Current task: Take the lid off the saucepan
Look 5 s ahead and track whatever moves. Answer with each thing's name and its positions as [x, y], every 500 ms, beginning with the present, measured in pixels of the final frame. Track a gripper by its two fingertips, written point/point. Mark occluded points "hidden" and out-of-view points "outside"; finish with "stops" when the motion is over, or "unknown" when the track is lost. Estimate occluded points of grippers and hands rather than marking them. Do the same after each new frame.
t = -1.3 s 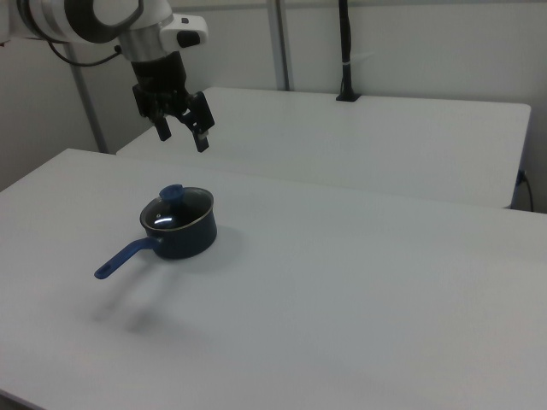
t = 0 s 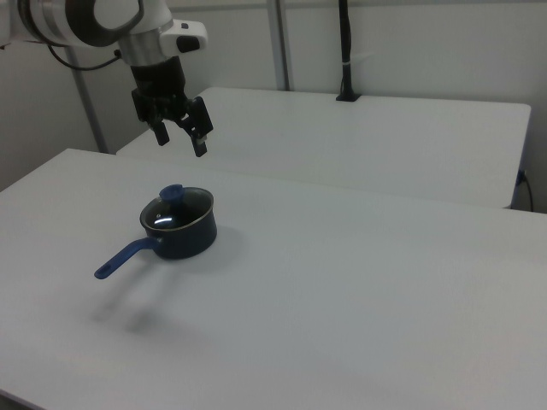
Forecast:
glass lid with blue knob: [177, 208] [177, 208] [177, 208] [177, 208] [177, 208] [177, 208] [177, 208] [178, 206] [183, 195] [195, 206] [219, 252]
gripper: [202, 154]/[168, 144] [204, 156]/[170, 146] [204, 160]/[170, 149] [199, 162]/[163, 152] [198, 164]/[166, 154] [180, 173]/[164, 157] [178, 191]/[168, 174] [178, 211]/[171, 197] [180, 207]/[175, 196] [193, 195]/[186, 187] [224, 249]/[207, 242]

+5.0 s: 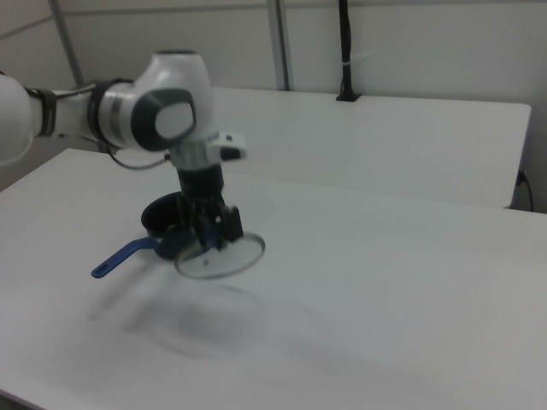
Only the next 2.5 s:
glass lid with blue knob: [220, 255] [227, 285] [234, 315] [238, 328] stops
gripper: [224, 252]/[207, 245] [243, 314]/[223, 306] [246, 330]/[222, 320] [253, 269]/[219, 254] [181, 178]/[152, 166] [189, 158]/[155, 149]

